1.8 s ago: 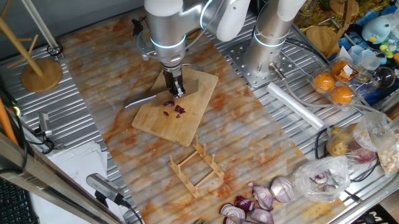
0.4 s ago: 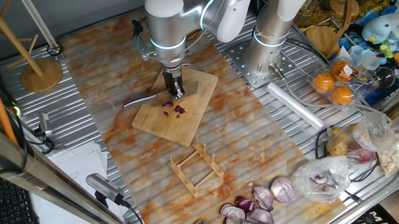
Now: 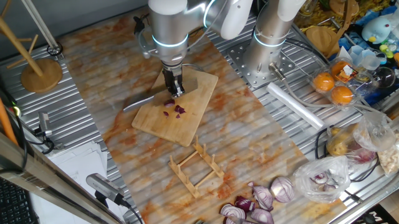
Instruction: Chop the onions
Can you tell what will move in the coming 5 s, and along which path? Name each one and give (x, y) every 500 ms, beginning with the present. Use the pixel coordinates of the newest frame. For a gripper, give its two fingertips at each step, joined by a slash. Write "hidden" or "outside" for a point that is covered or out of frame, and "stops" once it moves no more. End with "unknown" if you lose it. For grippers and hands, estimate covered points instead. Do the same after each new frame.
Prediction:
steel cleaver knife: (166, 94) (163, 95) (165, 95) (166, 95) (165, 95) (163, 96) (162, 95) (160, 96) (157, 97) stops
gripper: (173, 95)/(173, 94) (171, 96)/(171, 95) (172, 94)/(172, 94) (172, 95)/(172, 94) (171, 96)/(170, 95) (171, 98)/(170, 97) (170, 97)/(170, 96) (166, 98)/(166, 98) (165, 99)/(165, 98) stops

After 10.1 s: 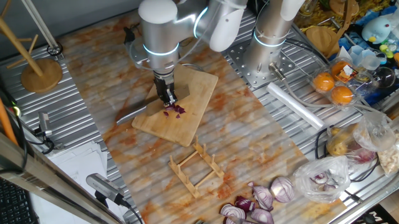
steel cleaver knife: (159, 103) (158, 103) (158, 102) (158, 98) (160, 94) (158, 96) stops

